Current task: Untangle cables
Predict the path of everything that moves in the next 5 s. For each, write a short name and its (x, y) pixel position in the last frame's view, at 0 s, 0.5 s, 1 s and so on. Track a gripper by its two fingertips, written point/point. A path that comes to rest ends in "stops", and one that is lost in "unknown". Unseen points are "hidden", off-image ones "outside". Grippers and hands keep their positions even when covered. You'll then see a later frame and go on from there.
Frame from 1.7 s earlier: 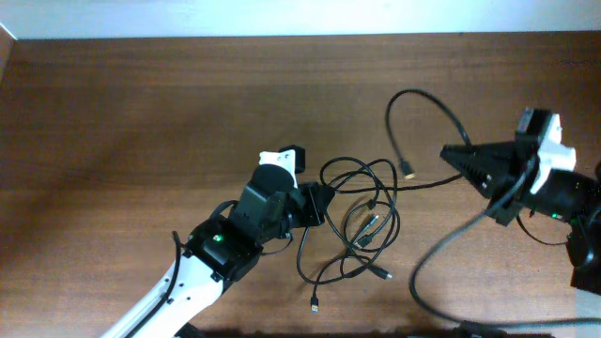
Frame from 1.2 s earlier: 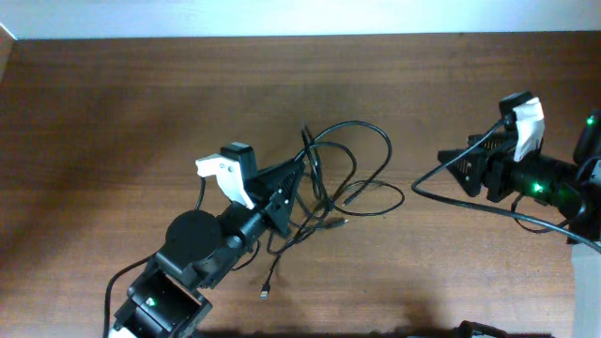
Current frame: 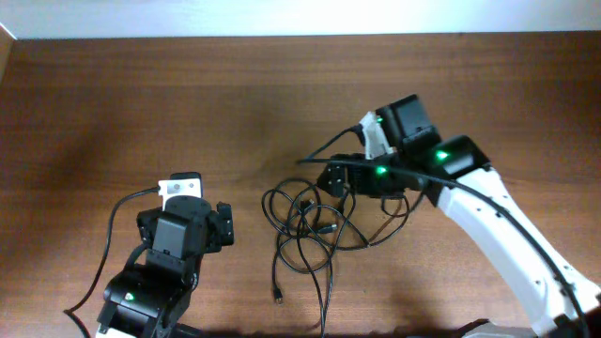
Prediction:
black cable: (315, 218) (317, 215) (318, 213) (376, 207) (471, 197) (565, 188) (577, 186) stops
black cable: (355, 220) (355, 218) (355, 217) (368, 209) (390, 199) (411, 188) (411, 188) (411, 188) (411, 188) (409, 184) (417, 118)
black cable: (306, 253) (310, 252) (313, 250) (324, 236) (339, 216) (355, 195) (355, 195) (355, 195) (355, 195) (354, 196) (365, 186)
robot's right gripper: (318, 183)/(358, 186) (283, 178)/(324, 186) (305, 186)/(305, 186) (405, 98)/(405, 98) (556, 25)/(556, 25) outside (582, 127)/outside (522, 120)/(563, 143) (433, 179)/(474, 202) (422, 209)/(436, 222) (443, 93)/(443, 93)

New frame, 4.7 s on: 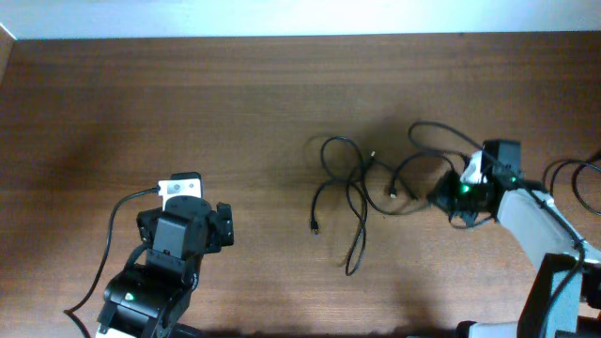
black cable: (408, 182) (423, 75) (432, 86) (436, 52) (537, 122) (563, 129) (588, 136) (563, 153) (543, 167) stops
black cable: (353, 197) (373, 178) (377, 163) (402, 161) (423, 183) (427, 184) (432, 186) (430, 186) (429, 186) (429, 186) (437, 178)
robot's right gripper: (429, 197)/(429, 197) (461, 12)/(461, 12) (501, 7)/(501, 7) outside outside outside outside (567, 76)/outside (484, 107)/(520, 125) (461, 125)/(507, 137) (458, 156)/(499, 170)

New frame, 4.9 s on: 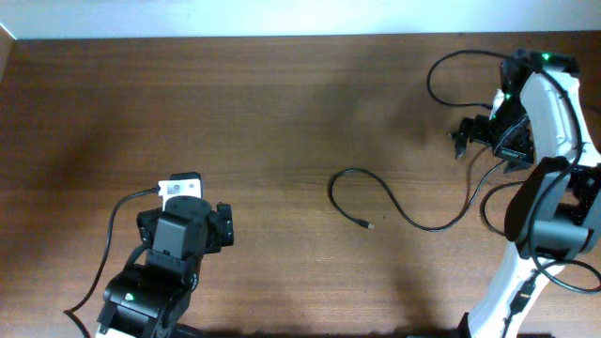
black cable: (429, 186) (466, 144) (503, 102) (540, 60) (535, 86) (526, 109) stops
robot's left gripper: (166, 209)/(219, 205) (166, 209)/(219, 205) (166, 209)/(219, 205) (166, 209)/(219, 205) (166, 209)/(219, 205) (166, 209)/(219, 205) (166, 210)/(219, 205) (166, 209)/(219, 205) (166, 209)/(219, 205) (161, 220)/(215, 216) (188, 221)/(238, 225)
robot's right gripper: (458, 155)/(503, 169) (467, 167)/(477, 171) (473, 101)/(473, 101) outside outside (585, 51)/outside (449, 79)/(503, 87) (377, 119)/(430, 111) stops

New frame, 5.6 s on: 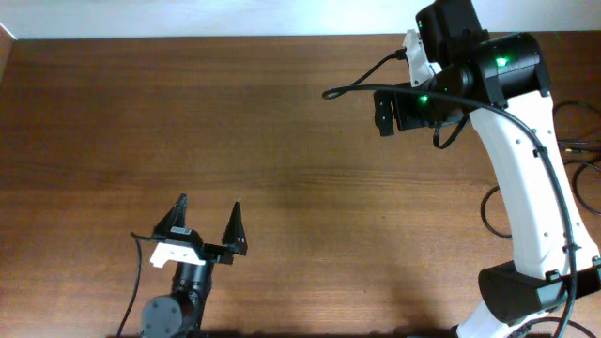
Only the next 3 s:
robot's left gripper: (187, 193)/(236, 201) (181, 203)/(231, 207) (157, 206)/(207, 202) stops
robot's right gripper: (377, 120)/(430, 111) (377, 120)/(430, 111) (377, 120)/(430, 111) (379, 117)/(432, 108) (410, 77)/(466, 64) (440, 135)/(495, 130) (445, 187)/(498, 187)

